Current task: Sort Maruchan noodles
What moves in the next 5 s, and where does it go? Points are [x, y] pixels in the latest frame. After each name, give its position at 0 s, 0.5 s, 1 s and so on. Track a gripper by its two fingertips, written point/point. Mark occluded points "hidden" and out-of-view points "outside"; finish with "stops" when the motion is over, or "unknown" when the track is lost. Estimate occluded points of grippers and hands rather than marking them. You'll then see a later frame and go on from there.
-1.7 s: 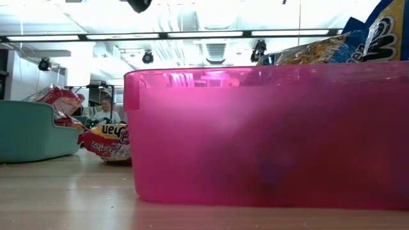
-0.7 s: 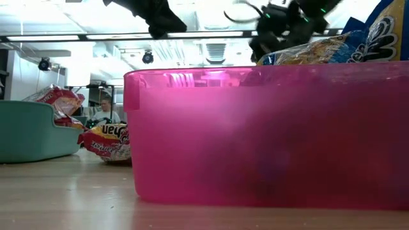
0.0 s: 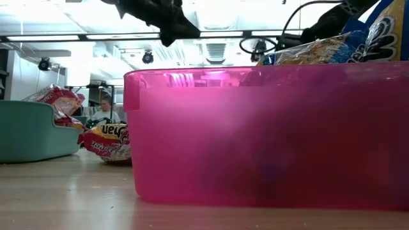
robot's left gripper: [199, 34]/[199, 33] [198, 37]/[198, 35] [198, 35]/[199, 33] [199, 36]/[199, 35] [205, 59]/[206, 58] [214, 79]/[215, 77] [211, 98]/[211, 96] [219, 118]/[219, 117] [228, 123]/[228, 122] [226, 142]/[227, 141] [225, 121]/[225, 119]
robot's right gripper: [282, 121]/[293, 128] [282, 137]/[290, 144] [266, 141]/[272, 149] [269, 142]/[269, 142] [263, 122]/[263, 123] [259, 112]/[264, 119] [255, 115]/[269, 131] [255, 118]/[269, 133] stops

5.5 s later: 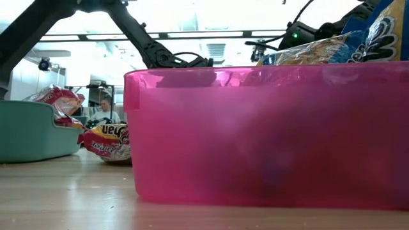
robot's left gripper: [227, 138]/[227, 136] [226, 139]/[226, 138] [225, 140]/[225, 139] [221, 96]/[221, 94] [205, 59]/[206, 58] [204, 49]/[204, 48] stops
robot's right gripper: [269, 125]/[286, 138] [250, 141]/[265, 153] [237, 133]/[242, 138] [244, 97]/[244, 98] [257, 60]/[257, 60] [261, 78]/[262, 78] [260, 103]/[261, 103] [255, 119]/[257, 120] [250, 110]/[255, 112] [239, 111]/[239, 111] [236, 123]/[236, 123]

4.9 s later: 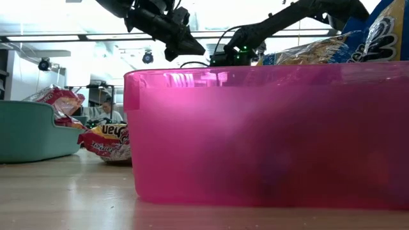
robot's left gripper: [203, 52]/[204, 50] [203, 52]/[204, 50] [203, 52]/[204, 50] [203, 52]/[204, 50] [203, 52]/[203, 51] [203, 52]/[203, 51] [203, 53]/[203, 51] [199, 58]/[200, 57] [199, 56]/[200, 55] [200, 56]/[200, 54] [197, 59]/[197, 58]
robot's right gripper: [236, 122]/[236, 122] [232, 115]/[234, 115] [237, 100]/[241, 101] [249, 116]/[249, 116] [248, 121]/[248, 121] [241, 124]/[241, 124] [240, 100]/[240, 100] [250, 67]/[250, 67] [303, 100]/[303, 100] [352, 147]/[352, 147] [240, 106]/[240, 106]

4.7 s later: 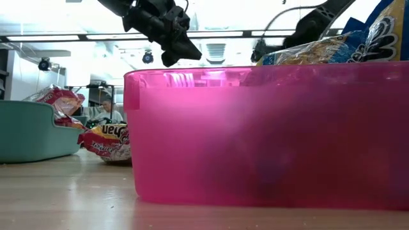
robot's left gripper: [199, 56]/[200, 55] [196, 60]/[196, 58] [200, 59]/[200, 57] [211, 85]/[211, 83] [214, 100]/[214, 98] [221, 102]/[222, 100] [224, 119]/[224, 118] [234, 128]/[234, 126] [231, 135]/[232, 133] stops
robot's right gripper: [298, 145]/[298, 145] [245, 98]/[245, 98] [279, 113]/[279, 113] [291, 128]/[292, 128] [283, 127]/[298, 135] [277, 129]/[295, 142] [276, 130]/[296, 144] [276, 130]/[296, 144] [272, 127]/[291, 142] [250, 131]/[265, 149] [247, 132]/[253, 141]

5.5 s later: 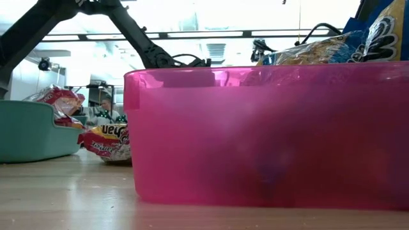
blue ramen packet: hidden hidden [239, 73] [232, 51] [218, 11] [224, 12] [237, 28] [248, 44] [245, 61] [240, 73] [232, 80]
robot's left gripper: [230, 132]/[230, 130] [225, 94]/[225, 92] [216, 44]/[216, 42] [208, 19]/[207, 16] outside outside outside outside outside outside outside
robot's right gripper: [249, 132]/[249, 132] [246, 111]/[246, 111] [240, 66]/[240, 66] [233, 24]/[233, 25] outside outside outside outside/[229, 0] [228, 31]/[230, 32] [216, 22]/[237, 39] outside/[232, 28]

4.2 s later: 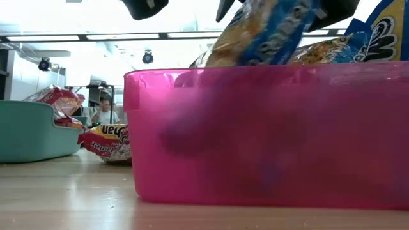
blue ramen packet: [244, 69] [236, 76] [228, 83] [225, 86] [225, 86] [225, 86] [223, 86] [215, 86] stops
robot's left gripper: outside outside outside outside outside outside [252, 18]/[253, 10] [215, 37]/[215, 31] [197, 20]/[197, 14] outside [157, 4]/[156, 1]
robot's right gripper: [221, 27]/[232, 36] [207, 7]/[236, 33] outside/[229, 19] outside outside outside outside outside outside outside [265, 15]/[266, 16]

